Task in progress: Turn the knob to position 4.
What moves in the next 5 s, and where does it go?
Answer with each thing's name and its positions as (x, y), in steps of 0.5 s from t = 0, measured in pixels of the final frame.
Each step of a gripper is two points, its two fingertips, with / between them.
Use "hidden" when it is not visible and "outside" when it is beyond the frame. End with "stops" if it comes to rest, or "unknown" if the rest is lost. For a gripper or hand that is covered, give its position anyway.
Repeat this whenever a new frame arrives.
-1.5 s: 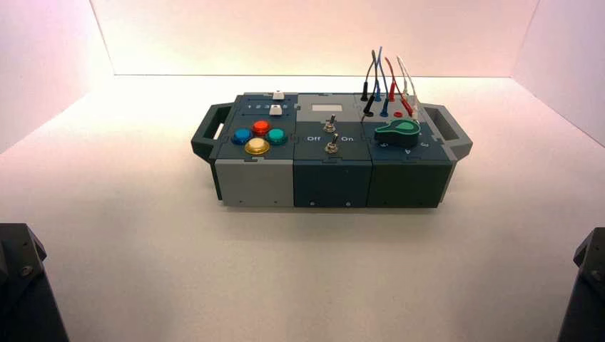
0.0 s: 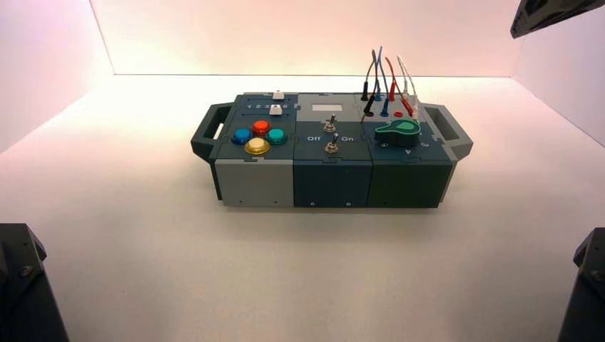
robot's left gripper: outside outside (289, 28)/(289, 28) (328, 47)/(328, 47) (349, 91)/(349, 91) (359, 100)/(359, 100) (373, 117)/(374, 117) (374, 119)/(374, 119) (380, 127)/(380, 127) (387, 133)/(387, 133) (390, 135)/(390, 136)
robot's right gripper: (525, 25)/(525, 25) (544, 15)/(544, 15) (553, 38)/(553, 38) (556, 41)/(556, 41) (567, 41)/(567, 41) (580, 31)/(580, 31) stops

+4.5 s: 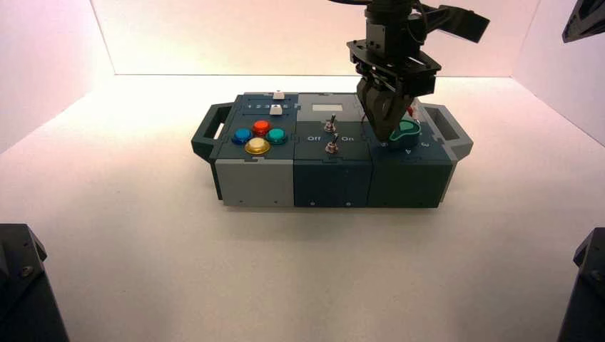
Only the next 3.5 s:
robot's left gripper: (387, 133)/(387, 133) (390, 135)/(390, 136) (392, 142)/(392, 142) (395, 140)/(395, 140) (397, 139)/(397, 139) stops

